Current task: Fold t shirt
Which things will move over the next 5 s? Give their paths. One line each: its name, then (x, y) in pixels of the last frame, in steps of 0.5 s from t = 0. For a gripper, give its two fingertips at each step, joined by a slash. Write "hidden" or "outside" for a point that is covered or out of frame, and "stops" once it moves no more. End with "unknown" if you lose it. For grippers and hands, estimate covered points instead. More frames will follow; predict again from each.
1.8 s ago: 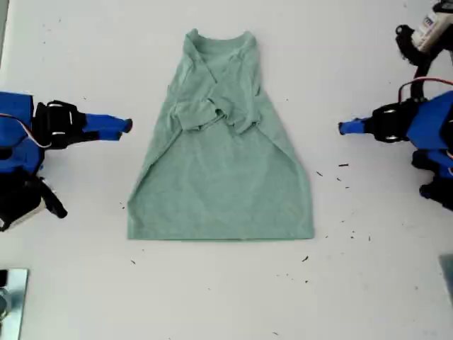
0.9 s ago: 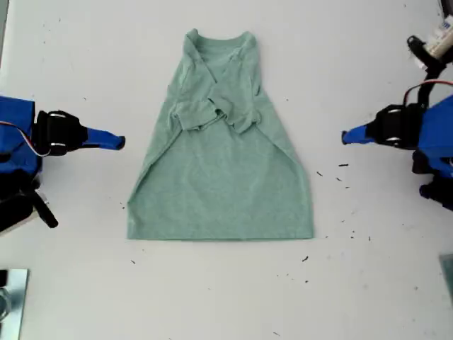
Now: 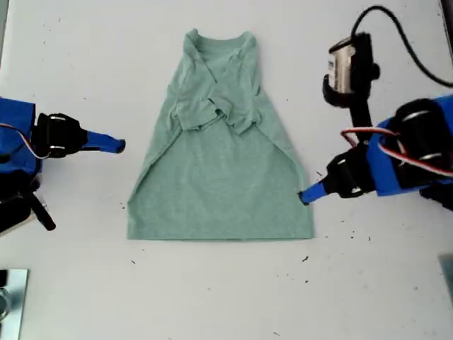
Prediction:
green t-shirt: (221, 153) (221, 153) (227, 154) (230, 159) (223, 157) (222, 157) (222, 157) (222, 157) (222, 157) (222, 157) (217, 156)
robot's left gripper: (124, 151)/(124, 151) (124, 152)/(124, 152) (123, 156)/(124, 156) (123, 156)/(124, 156) (123, 156)/(124, 156) (123, 156)/(123, 156) (123, 156)/(123, 156) (112, 183)/(112, 183) (135, 204)/(158, 207) (144, 208)/(167, 212) (135, 203)/(136, 203)
robot's right gripper: (345, 180)/(313, 190) (322, 200)/(293, 208) (316, 203)/(315, 203) (295, 204)/(295, 205) (251, 210)/(226, 222) (306, 168)/(293, 175) (349, 159)/(347, 159) (346, 155)/(345, 155) stops

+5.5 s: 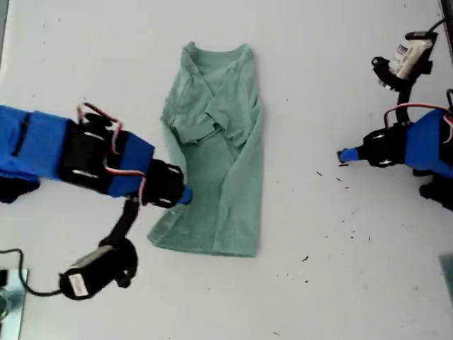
green t-shirt: (212, 154) (211, 154) (210, 154) (210, 154) (210, 154) (211, 154) (211, 155) (211, 158) (209, 171) (206, 155) (201, 121)
robot's left gripper: (189, 202)/(189, 202) (214, 212)/(232, 218) (148, 188)/(150, 188) (118, 179)/(118, 179) (113, 193)/(113, 193) (149, 228)/(173, 239) (164, 221)/(186, 231) (191, 247)/(191, 248) (198, 296)/(198, 297) (202, 168)/(202, 168) (170, 90)/(189, 86)
robot's right gripper: (346, 155)/(344, 156) (346, 157)/(344, 157) (346, 157)/(344, 157) (346, 157)/(344, 157) (341, 170)/(335, 172) (256, 215)/(223, 232) (252, 227)/(225, 240) (252, 237)/(250, 238) (270, 267)/(268, 269) (238, 157)/(236, 158) (248, 75)/(224, 74)

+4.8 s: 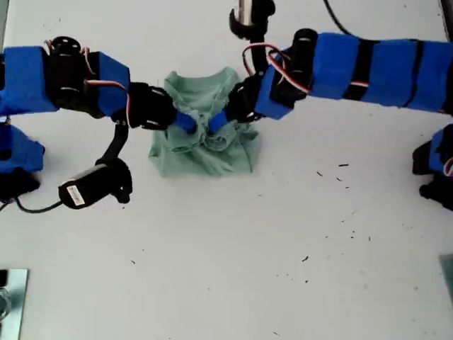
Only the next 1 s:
green t-shirt: (204, 127) (197, 111) (197, 110)
robot's left gripper: (191, 125)/(198, 125) (123, 61)/(133, 54) (118, 105)/(119, 103)
robot's right gripper: (240, 114)/(213, 121) (298, 74)/(280, 70) (332, 139)/(318, 140)

